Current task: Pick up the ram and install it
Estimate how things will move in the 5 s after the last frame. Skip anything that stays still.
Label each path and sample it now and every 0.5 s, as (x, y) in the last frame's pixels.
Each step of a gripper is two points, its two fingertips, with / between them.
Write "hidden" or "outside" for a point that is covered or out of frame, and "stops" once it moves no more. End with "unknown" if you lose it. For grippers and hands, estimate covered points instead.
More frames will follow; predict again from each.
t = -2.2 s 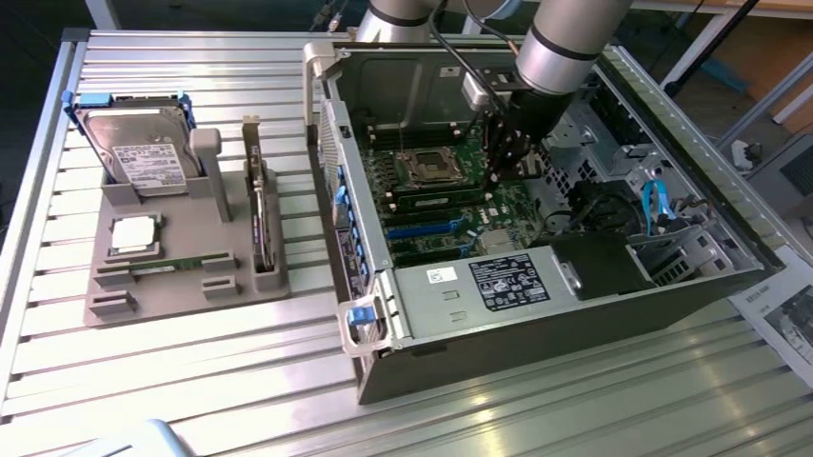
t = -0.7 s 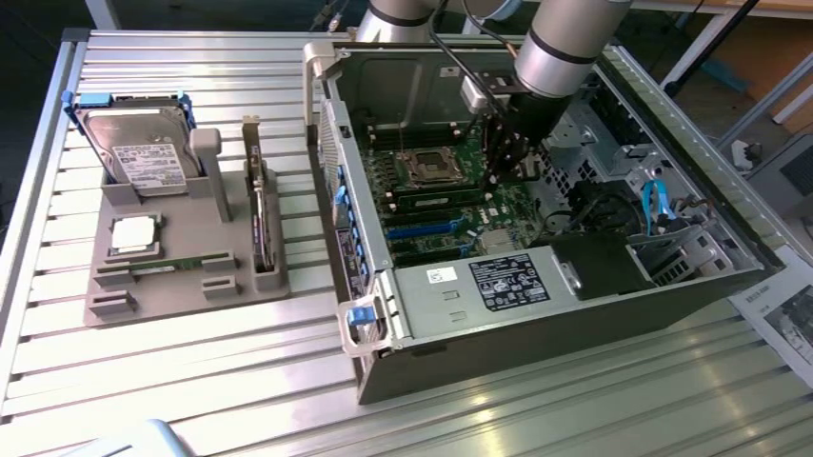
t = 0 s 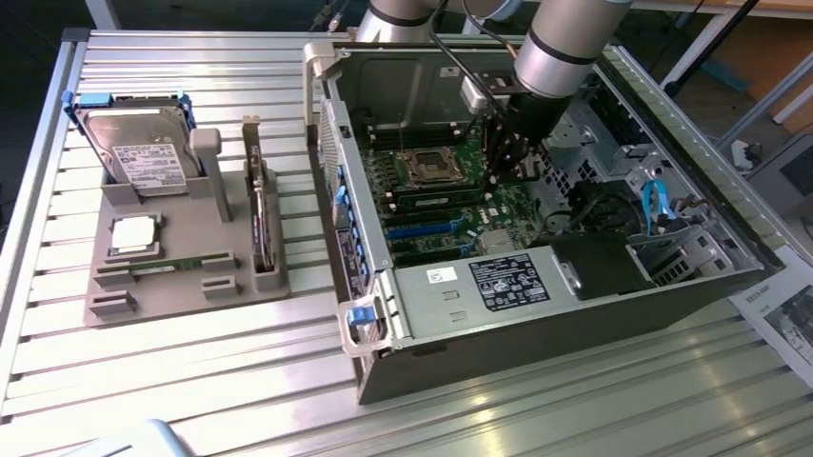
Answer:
gripper: (483, 256)/(483, 256) (483, 256)/(483, 256) (483, 256)/(483, 256) (483, 257)/(483, 257) (483, 257)/(483, 257) (484, 249)/(484, 249) (484, 246)/(484, 246) (483, 246)/(483, 246) (479, 246)/(479, 246) (471, 245)/(471, 245) (464, 245)/(464, 245)

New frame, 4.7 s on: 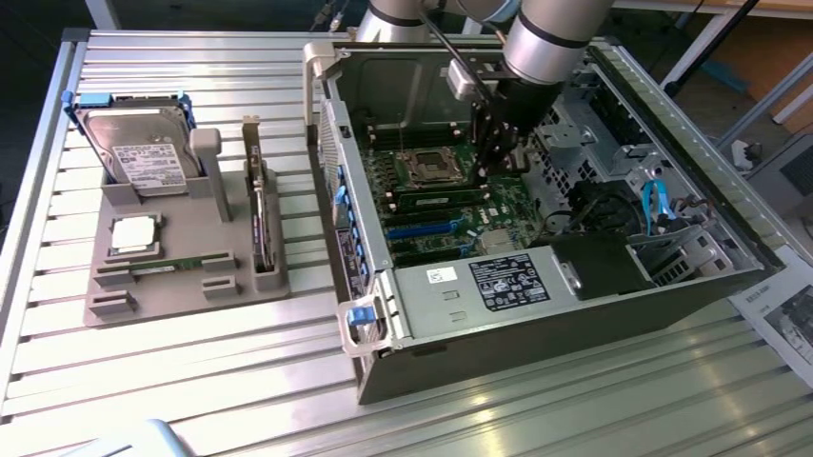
gripper: (468, 245)/(469, 245) (460, 245)/(460, 245) (451, 244)/(451, 244) (444, 244)/(444, 244) (443, 244)/(443, 244) (437, 244)/(437, 244) stops

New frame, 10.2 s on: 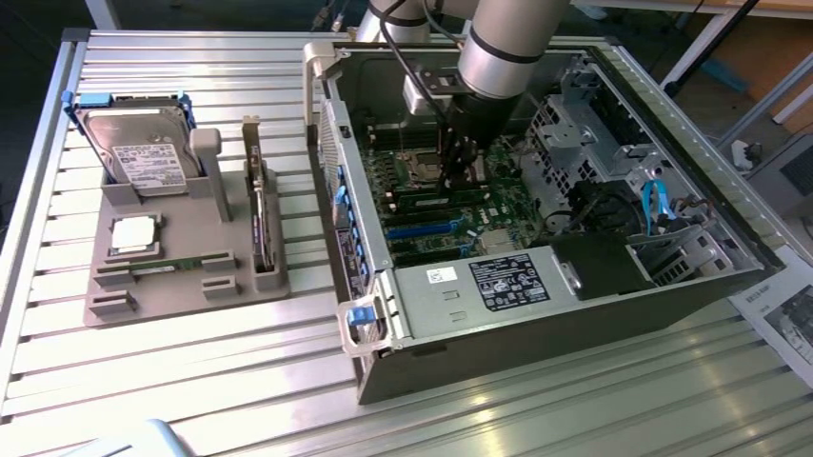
gripper: (431, 252)/(431, 252) (431, 253)/(431, 253) (431, 253)/(431, 253) (430, 254)/(430, 254) (430, 254)/(430, 254) (431, 252)/(431, 252) (431, 247)/(431, 247) (430, 246)/(430, 246) (418, 246)/(418, 246) (410, 246)/(410, 246) (400, 245)/(400, 245)

